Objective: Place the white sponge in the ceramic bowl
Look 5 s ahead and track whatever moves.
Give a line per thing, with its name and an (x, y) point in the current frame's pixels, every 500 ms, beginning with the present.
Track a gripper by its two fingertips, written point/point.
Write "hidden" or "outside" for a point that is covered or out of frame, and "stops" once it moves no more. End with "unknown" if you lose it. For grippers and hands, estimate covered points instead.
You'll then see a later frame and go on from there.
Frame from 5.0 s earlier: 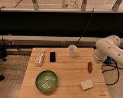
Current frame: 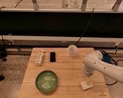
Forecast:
robot's right gripper: (89, 84)/(82, 70) (88, 85)/(82, 71) (87, 85)/(82, 71) (87, 86)/(82, 72) (87, 86)/(82, 72) (91, 90)/(85, 76) (92, 92)/(86, 77) (92, 92)/(86, 78) (90, 88)/(87, 82) (89, 84)/(89, 83) (88, 84)/(88, 83)

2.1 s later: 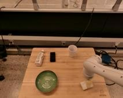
white sponge: (87, 85) (87, 85) (87, 85) (87, 85) (87, 84) (86, 84) (85, 84) (82, 83) (78, 83) (75, 82) (71, 82)
robot's right gripper: (88, 87)/(83, 73) (91, 91)/(86, 76) (92, 92)/(86, 77) (91, 92)/(86, 79) (89, 87)/(88, 83) (89, 84)/(89, 83) (88, 84)/(87, 83) (87, 83)/(86, 82) (83, 81)/(83, 80) (80, 80)/(79, 79) (76, 80)/(74, 77)

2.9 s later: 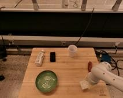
white sponge: (86, 84) (83, 83) (79, 83) (75, 82) (72, 82) (68, 82) (65, 81) (61, 81) (58, 80) (54, 80) (51, 79)
robot's right gripper: (88, 84)/(88, 83) (87, 83)/(86, 82) (84, 81)/(84, 80) (82, 80)/(81, 80) (77, 80)/(76, 78) (72, 81)/(68, 75) (68, 79)/(67, 77) (64, 78)/(63, 77) (60, 78)/(59, 76) (57, 78)/(56, 76) (55, 78)/(53, 76)

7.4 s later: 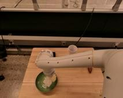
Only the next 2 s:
white sponge: (49, 81) (49, 81) (48, 81) (47, 81) (48, 84)
robot's right gripper: (52, 79)/(50, 78) (53, 80)/(49, 77) (55, 83)/(46, 76) (55, 83)/(44, 75) (55, 81)/(44, 73)

